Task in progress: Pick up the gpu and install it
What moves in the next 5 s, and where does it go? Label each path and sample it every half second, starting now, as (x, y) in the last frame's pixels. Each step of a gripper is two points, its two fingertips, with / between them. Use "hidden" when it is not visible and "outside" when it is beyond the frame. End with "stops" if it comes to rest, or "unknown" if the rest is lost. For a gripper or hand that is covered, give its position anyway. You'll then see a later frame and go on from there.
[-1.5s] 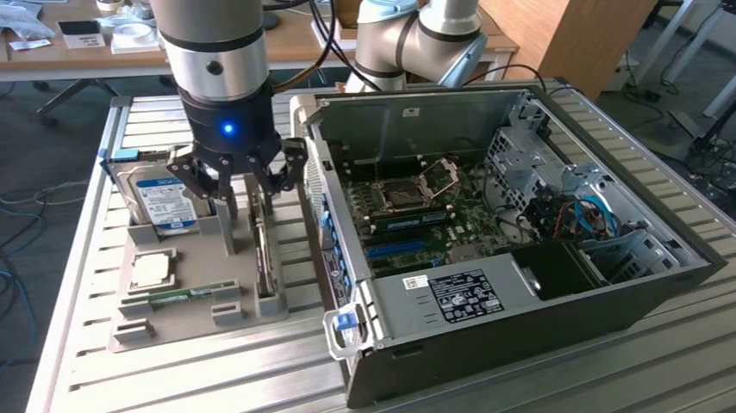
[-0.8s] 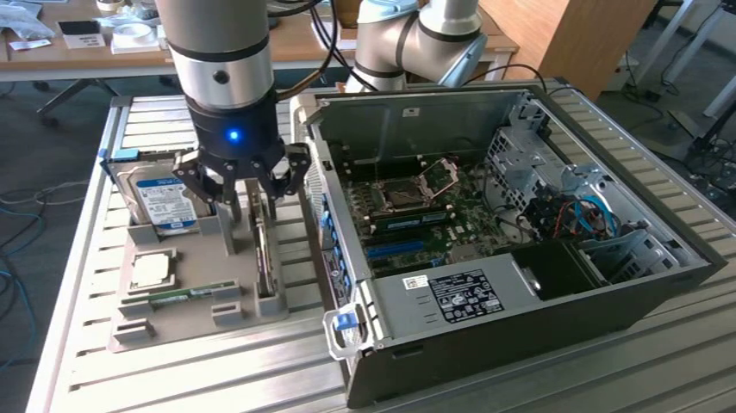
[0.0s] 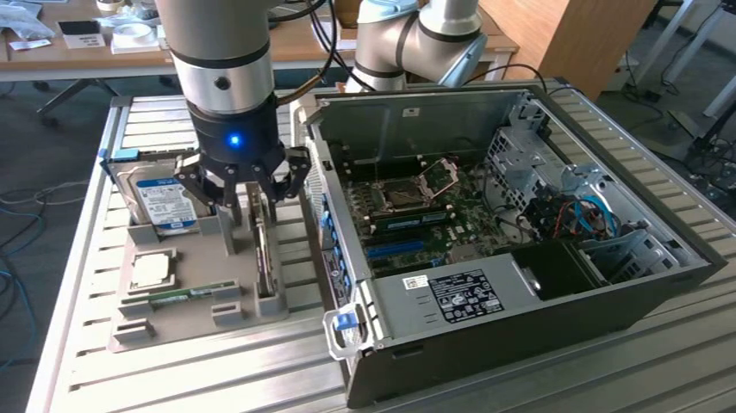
gripper: (274, 220)/(243, 224) (274, 223)/(243, 226) (275, 227)/(244, 231) (275, 232)/(245, 236) (276, 235)/(246, 239) (276, 236)/(246, 239) (276, 238)/(246, 242) (276, 240)/(247, 244) (277, 244)/(248, 248) stops

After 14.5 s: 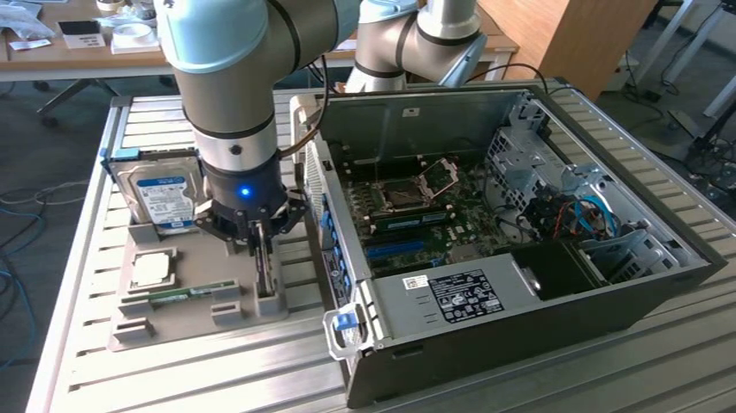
graphics card: (261, 248) (260, 244) (259, 240) (258, 237) (258, 233) (256, 225) (255, 218) (254, 210) (253, 203) (252, 198) (251, 192)
gripper: (270, 251)/(257, 253) (270, 251)/(257, 253) (269, 250)/(256, 252) (269, 244)/(255, 247) (267, 235)/(254, 237) (266, 226)/(252, 228) (264, 216)/(250, 218) (263, 209)/(249, 211) (263, 205)/(248, 207) (262, 200)/(247, 202) (261, 194)/(246, 196)

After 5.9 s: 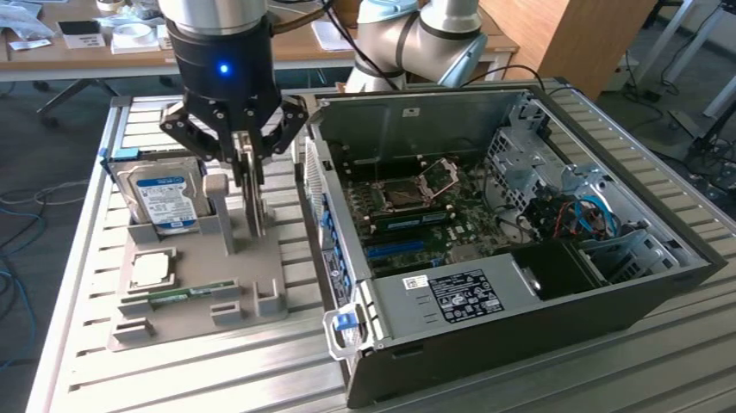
graphics card: (250, 182) (249, 179) (248, 177) (248, 177) (248, 173) (248, 170) (248, 168) (248, 166) (247, 164) (247, 161) (246, 157)
gripper: (260, 184)/(244, 186) (259, 179)/(243, 181) (259, 177)/(243, 179) (259, 177)/(243, 179) (258, 176)/(242, 177) (258, 171)/(241, 173) (257, 169)/(241, 170) (257, 168)/(241, 170) (257, 165)/(240, 167) stops

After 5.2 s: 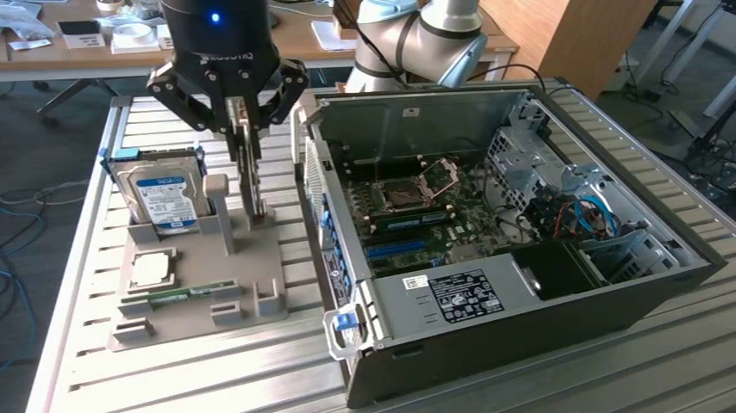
graphics card: (246, 156) (245, 153) (245, 151) (245, 150) (245, 149) (248, 147) (253, 146) (258, 145) (263, 144) (268, 142) (276, 140)
gripper: (256, 159)/(239, 161) (255, 153)/(238, 155) (255, 153)/(238, 155) (255, 152)/(238, 154) (255, 150)/(238, 152) (255, 150)/(238, 152) (259, 150)/(242, 151) (264, 149)/(247, 150) (270, 147)/(253, 149) (276, 146)/(259, 147) (283, 144)/(266, 146)

